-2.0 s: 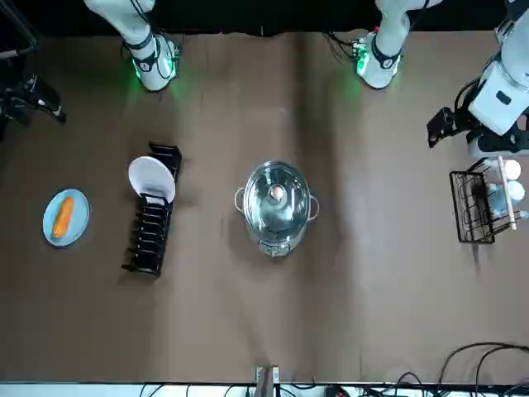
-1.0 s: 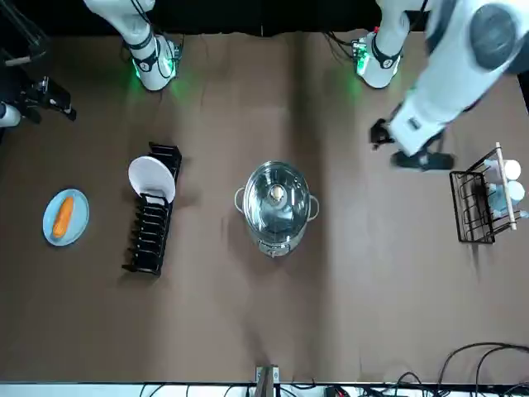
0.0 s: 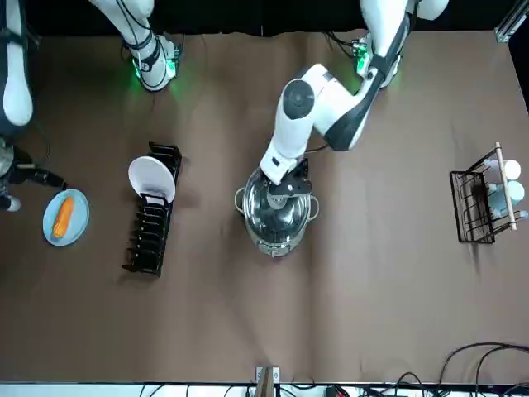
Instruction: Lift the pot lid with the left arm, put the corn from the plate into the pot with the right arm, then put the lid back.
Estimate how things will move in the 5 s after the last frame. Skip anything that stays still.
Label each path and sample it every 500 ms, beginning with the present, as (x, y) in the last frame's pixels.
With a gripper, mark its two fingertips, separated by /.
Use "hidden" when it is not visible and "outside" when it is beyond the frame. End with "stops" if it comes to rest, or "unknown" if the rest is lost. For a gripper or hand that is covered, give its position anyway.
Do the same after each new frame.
glass pot lid: (277, 199) (277, 199) (277, 199) (277, 199) (277, 199) (277, 199) (277, 199) (297, 200) (321, 200) (365, 193) (406, 189)
orange corn cob: (63, 217) (63, 217) (63, 217) (63, 218) (63, 219) (74, 216) (90, 211) (122, 204) (158, 196) (206, 195) (250, 203)
left gripper: (66, 187)/(43, 184) (58, 205)/(40, 202) (69, 214)/(53, 211) (70, 217)/(56, 214) (69, 219)/(58, 217) (80, 215)/(69, 213) (95, 208)/(84, 207) (129, 200)/(117, 199) (166, 191)/(153, 191) (216, 188)/(202, 190) (262, 196)/(247, 197)
right gripper: (269, 189)/(290, 189) (265, 196)/(287, 196) (266, 197)/(288, 195) (268, 196)/(286, 194) (270, 195)/(284, 192) (271, 195)/(283, 192) (271, 195)/(283, 193) (291, 192)/(304, 191) (314, 189)/(328, 188) (359, 183)/(374, 183) (403, 183)/(418, 184)

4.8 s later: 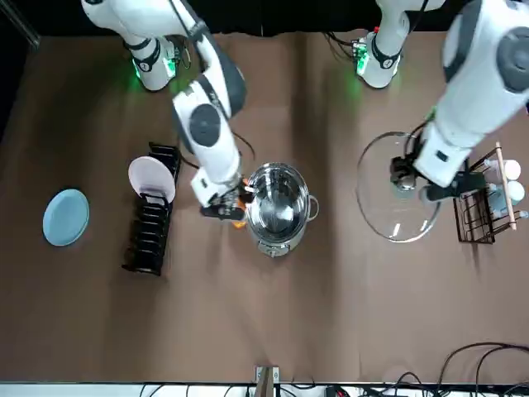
glass pot lid: (399, 187) (416, 192) (419, 192) (418, 193) (412, 194) (379, 201) (322, 205) (292, 206) (284, 204) (278, 202) (277, 201)
orange corn cob: (241, 203) (265, 202) (271, 204) (271, 206) (267, 205) (260, 202) stops
left gripper: (252, 197)/(237, 198) (277, 195)/(261, 196) (281, 197)/(266, 198) (285, 197)/(266, 199) (281, 194)/(257, 197) (235, 198)/(211, 200) (154, 207)/(122, 209) (106, 189)/(71, 191) (101, 174)/(65, 177) (96, 161)/(60, 165) (91, 153)/(55, 157)
right gripper: (396, 181)/(411, 182) (415, 186)/(429, 187) (417, 187)/(432, 187) (416, 187)/(431, 187) (410, 187)/(425, 188) (375, 192)/(390, 193) (315, 195)/(330, 196) (286, 197)/(299, 197) (278, 196)/(291, 196) (272, 196)/(285, 195) (270, 195)/(284, 194)

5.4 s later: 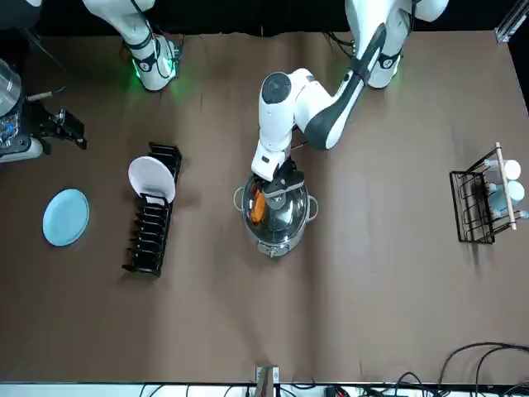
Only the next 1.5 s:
right gripper: (269, 194)/(283, 194) (283, 197)/(307, 199) (336, 193)/(362, 193) (369, 178)/(396, 179)

